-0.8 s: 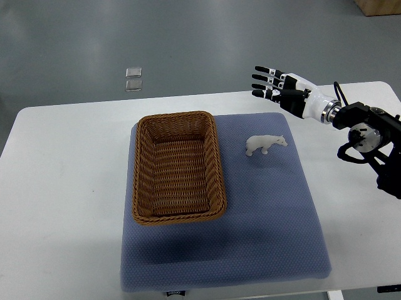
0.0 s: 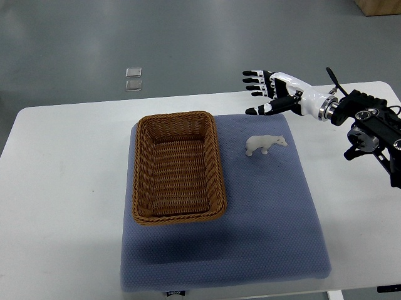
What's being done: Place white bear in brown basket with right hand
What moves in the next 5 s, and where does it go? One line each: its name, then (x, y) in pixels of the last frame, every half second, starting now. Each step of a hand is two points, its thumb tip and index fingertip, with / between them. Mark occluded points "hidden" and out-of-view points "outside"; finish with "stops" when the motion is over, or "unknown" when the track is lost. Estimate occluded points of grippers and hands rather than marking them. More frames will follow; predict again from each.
white toy bear: (266, 144) (266, 144) (266, 144) (266, 144) (265, 142) (248, 120) (195, 120) (165, 151) (168, 165) (170, 167) (170, 167)
right robot hand: (246, 112)/(251, 94) (258, 146)/(240, 111) (263, 154)/(244, 119) (262, 151)/(247, 133) (260, 147)/(247, 136) (244, 125)/(230, 114) (193, 126)/(175, 115) (193, 134)/(166, 92) (213, 132)/(193, 83) (228, 136)/(219, 93) (243, 125)/(244, 100)

